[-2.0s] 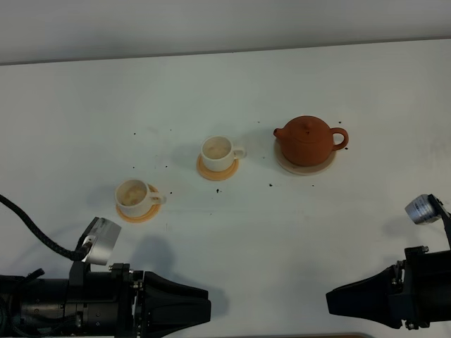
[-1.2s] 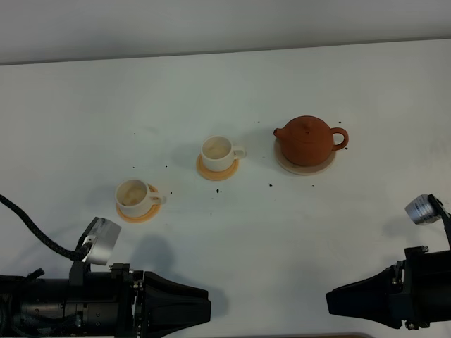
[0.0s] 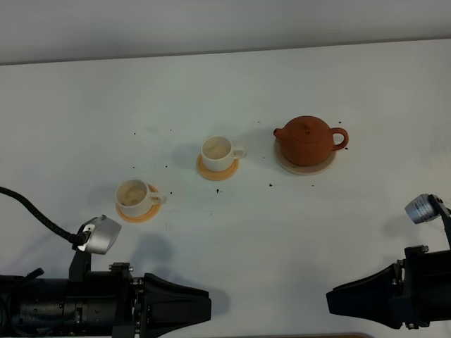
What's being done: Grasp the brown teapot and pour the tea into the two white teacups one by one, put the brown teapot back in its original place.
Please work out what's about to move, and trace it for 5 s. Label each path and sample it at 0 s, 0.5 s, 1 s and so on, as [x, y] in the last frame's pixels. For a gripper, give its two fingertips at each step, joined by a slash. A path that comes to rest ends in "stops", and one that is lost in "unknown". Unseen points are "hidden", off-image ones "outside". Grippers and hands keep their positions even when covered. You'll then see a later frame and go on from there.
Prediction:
left gripper: [211, 309]/[209, 298] [218, 249]/[214, 241] [199, 190]/[198, 187] [116, 200]/[116, 197] [30, 266]/[30, 263] outside outside outside outside outside outside
right gripper: [328, 303]/[333, 298] [328, 264]/[334, 259] [345, 200]/[349, 197] [365, 190]/[368, 188] [370, 191]/[373, 189] [370, 192]/[373, 190] [370, 192]/[373, 190] [369, 193]/[372, 191] [369, 191]/[371, 189] [367, 188]/[370, 185] [354, 158]/[357, 156]

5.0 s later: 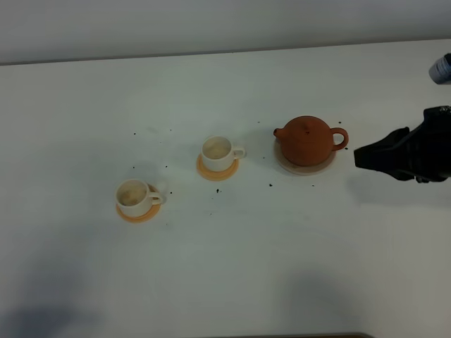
right gripper: [354, 158]/[357, 156] [341, 87]/[343, 84] [345, 149]/[330, 131] [354, 134]/[337, 117] [360, 135]/[339, 127] [362, 140]/[342, 137] [359, 143]/[340, 140] [359, 145]/[341, 142] [360, 146]/[341, 144] [358, 147]/[338, 139] [357, 148]/[338, 139]

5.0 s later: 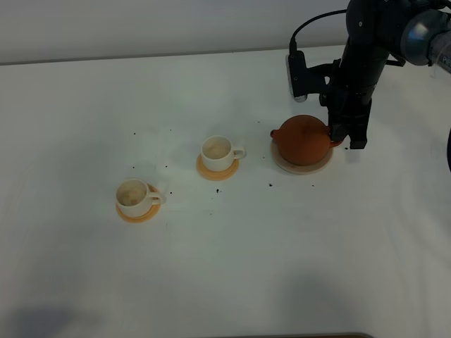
brown teapot: [304, 139] [302, 139] [305, 140] [307, 140] [307, 140] [307, 140] [307, 140] [306, 140] [306, 139] [298, 139] [297, 132]
right gripper: [357, 148]/[338, 139] [356, 145]/[335, 137] [357, 147]/[338, 140] [358, 149]/[341, 145] [356, 146]/[340, 141] [354, 142]/[338, 135] [354, 145]/[338, 138] [354, 147]/[338, 139] [354, 147]/[338, 137] [346, 144]/[330, 134] [345, 139]/[329, 129]

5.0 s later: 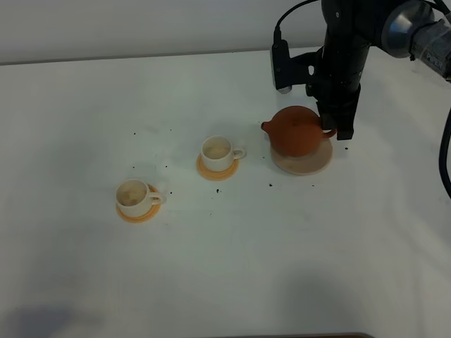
brown teapot: [297, 131] [282, 129] [267, 127] [254, 126] [254, 130] [253, 128] [253, 125] [250, 122] [247, 117] [246, 114] [245, 110]
right gripper: [345, 139]/[329, 129] [326, 142]/[312, 130] [307, 145]/[295, 132] [292, 148]/[282, 133] [292, 150]/[282, 134] [293, 148]/[282, 132] [294, 145]/[282, 128] [292, 142]/[279, 124] [290, 137]/[277, 118] [288, 129]/[275, 111] [286, 122]/[273, 105]

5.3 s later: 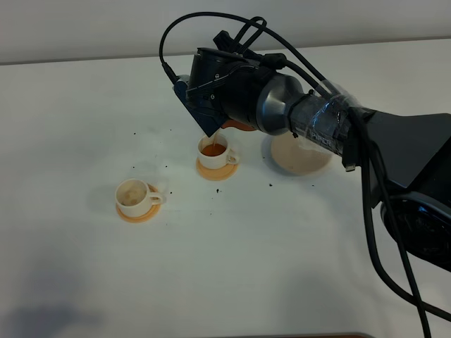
brown teapot: [244, 107] [244, 106] [243, 104] [243, 103] [242, 103] [242, 103] [242, 105] [242, 110] [253, 116] [262, 120] [258, 126]
right gripper: [285, 117]/[272, 101] [284, 115]/[272, 99] [283, 112]/[270, 96] [282, 110]/[270, 94] [281, 108]/[268, 93] [281, 108]/[268, 93] [282, 111]/[269, 95] [283, 119]/[271, 103] [294, 133]/[282, 116] [301, 140]/[290, 123] [296, 147]/[288, 130]

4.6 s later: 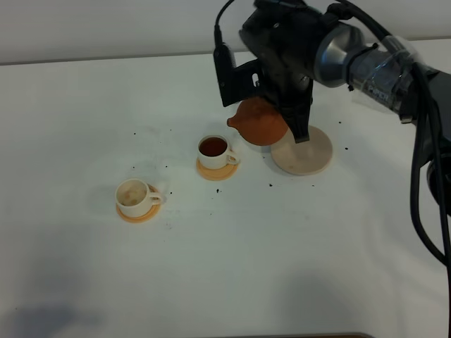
brown teapot: [264, 120] [247, 130] [205, 146] [185, 155] [172, 162] [166, 161] [162, 157] [160, 156] [157, 155] [156, 154] [153, 153]
right gripper: [302, 141]/[292, 125] [285, 153]/[277, 135] [245, 176]/[237, 153] [225, 190]/[217, 163] [212, 200]/[203, 169] [206, 190]/[196, 161] [204, 177]/[193, 149] [202, 171]/[190, 146] [196, 157]/[184, 136] [194, 152]/[181, 132] [188, 145]/[176, 128]

